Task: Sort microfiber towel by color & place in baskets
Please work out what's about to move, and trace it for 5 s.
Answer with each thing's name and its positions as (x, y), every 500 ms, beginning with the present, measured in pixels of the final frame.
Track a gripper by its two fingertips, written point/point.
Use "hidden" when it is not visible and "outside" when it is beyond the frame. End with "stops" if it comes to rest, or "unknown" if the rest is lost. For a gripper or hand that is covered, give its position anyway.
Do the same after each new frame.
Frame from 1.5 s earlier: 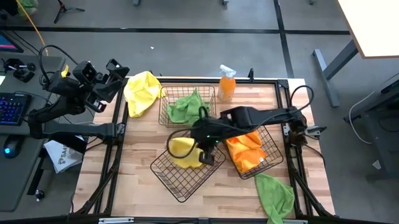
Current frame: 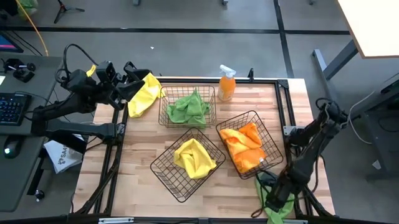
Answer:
green microfiber towel: (275, 197) (270, 200) (265, 202) (237, 166) (194, 103) (186, 98) (186, 108) stops
robot's left gripper: (149, 71)/(144, 81) (153, 71)/(149, 80) (148, 67)/(143, 77) (148, 67)/(143, 77) (139, 68)/(133, 78) (133, 71)/(124, 82) (135, 73)/(127, 84) (141, 71)/(135, 82) (151, 63)/(160, 65) (137, 85)/(145, 84) (141, 89)/(149, 88)
robot's right gripper: (273, 203)/(280, 191) (271, 197)/(280, 186) (272, 204)/(273, 203) (238, 160)/(238, 160) (197, 87)/(197, 87) (185, 103)/(186, 102) (183, 111)/(188, 109) (192, 101)/(202, 96) (218, 89)/(229, 82) (219, 97)/(230, 89) (219, 97)/(230, 89)

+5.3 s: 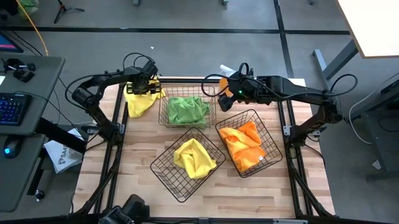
yellow microfiber towel: (142, 94) (145, 85) (144, 42) (174, 110) (188, 153) (193, 165) stops
robot's left gripper: (143, 93)/(151, 92) (144, 75)/(144, 75) (138, 39)/(138, 39) (166, 88)/(166, 88) (186, 139)/(186, 139) (188, 158)/(188, 158) (193, 165)/(193, 165) (192, 154)/(192, 161) (189, 146)/(189, 156) (172, 124)/(174, 130) (163, 114)/(163, 114)
robot's right gripper: (219, 97)/(230, 89) (219, 96)/(230, 89) (217, 92)/(229, 85) (220, 89)/(232, 80) (231, 90)/(242, 79) (235, 94)/(247, 85) (234, 113)/(245, 106) (241, 121)/(252, 112) (249, 122)/(260, 112) (250, 125)/(260, 114) (254, 125)/(256, 123)

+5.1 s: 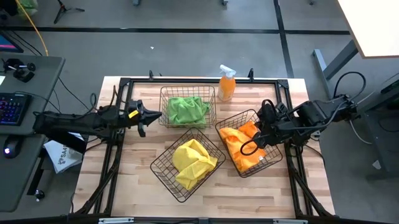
robot's left gripper: (162, 114)/(162, 114) (158, 112)/(158, 112) (158, 116)/(158, 116) (158, 118)/(158, 118) (151, 117)/(151, 117) (153, 121)/(153, 121) (156, 130)/(156, 130) (157, 134)/(157, 134) stops
robot's right gripper: (255, 125)/(256, 124) (256, 130)/(257, 129) (257, 131)/(257, 131) (257, 131)/(257, 131) (257, 131)/(257, 131) (256, 131)/(256, 131) (255, 132)/(255, 132) (254, 133)/(254, 133) (253, 143)/(253, 143) (253, 113)/(253, 113) (257, 126)/(257, 126)

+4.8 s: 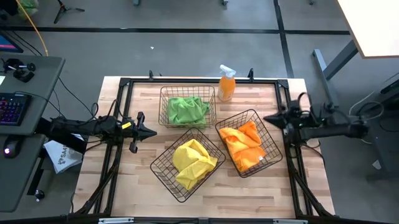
robot's right gripper: (263, 118)/(263, 118) (253, 132)/(253, 132) (250, 136)/(250, 136) stops

